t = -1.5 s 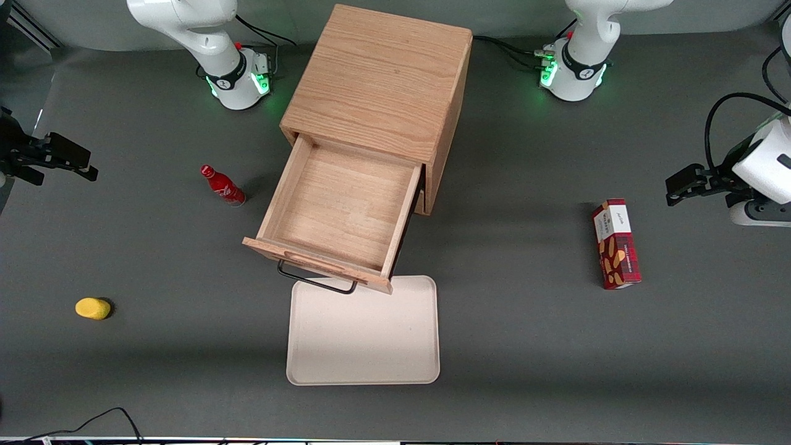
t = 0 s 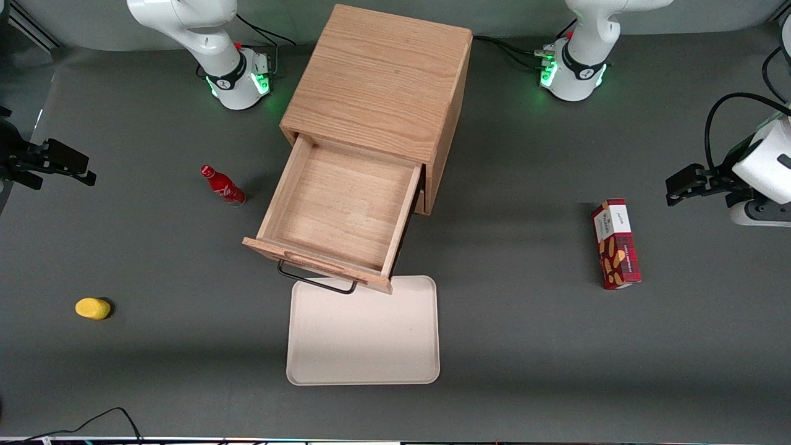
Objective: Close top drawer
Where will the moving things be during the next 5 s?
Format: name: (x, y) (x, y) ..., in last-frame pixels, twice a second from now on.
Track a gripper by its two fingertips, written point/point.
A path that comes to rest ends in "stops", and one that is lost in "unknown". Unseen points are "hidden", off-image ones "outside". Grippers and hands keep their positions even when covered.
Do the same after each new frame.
gripper: (44, 186)/(93, 182) (72, 211)/(121, 203) (138, 241)/(185, 232) (187, 275)/(233, 264) (223, 287)/(266, 275) (230, 301)/(271, 274) (239, 323)/(276, 288) (253, 322)/(287, 287) (276, 317)/(305, 281) (284, 310)/(311, 275) (286, 308)/(311, 272)

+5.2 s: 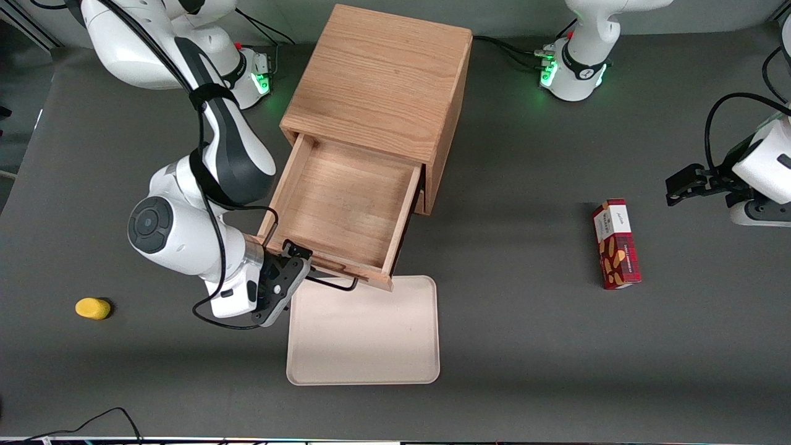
wooden top drawer: (340, 209) (340, 208) (341, 207) (341, 206) (343, 201) (344, 198) (345, 195) stops
gripper: (287, 306)/(312, 270) (289, 304)/(314, 268) (290, 304)/(314, 269) (292, 303)/(315, 268) (292, 296)/(315, 261) (294, 292)/(316, 257) (296, 291)/(318, 256) (301, 291)/(322, 254) (299, 291)/(320, 254) (303, 290)/(324, 253) (307, 288)/(327, 252)

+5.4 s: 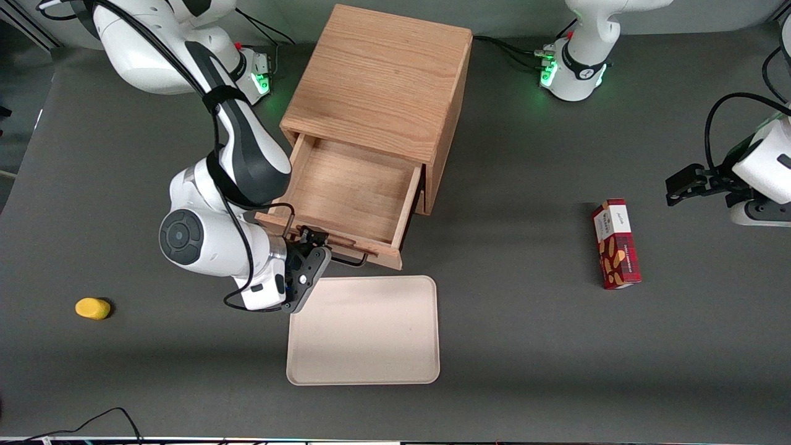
wooden top drawer: (349, 189) (351, 179) (354, 175) (356, 168) (359, 160) (361, 154) (365, 147) (369, 136) (372, 129) (374, 124) (377, 120)
gripper: (307, 286)/(328, 250) (314, 277)/(335, 243) (316, 273)/(338, 239) (319, 263)/(340, 230) (321, 253)/(344, 222) (324, 246)/(347, 214) (327, 238)/(350, 208) (332, 226)/(355, 196) (336, 215)/(360, 186) (338, 211)/(362, 182) (339, 207)/(363, 178)

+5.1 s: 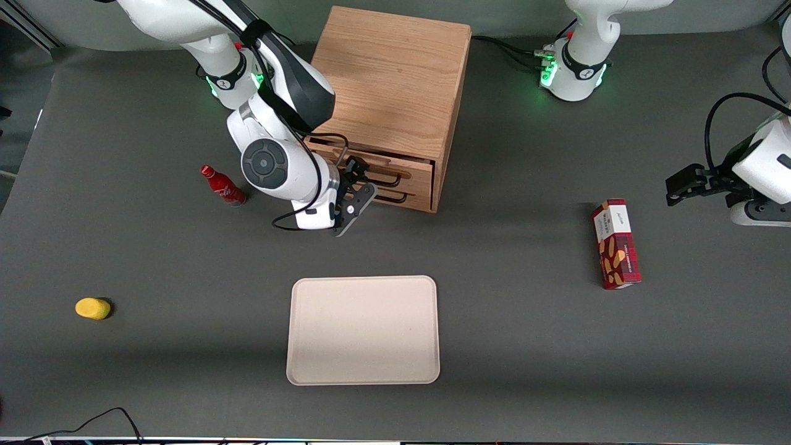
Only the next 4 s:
gripper: (340, 206)/(364, 177) (340, 208)/(363, 177) (343, 205)/(365, 174) (344, 205)/(365, 173) (343, 204)/(364, 172) (344, 200)/(366, 167) (329, 184)/(356, 150) (208, 193)/(252, 173) (117, 203)/(163, 197)

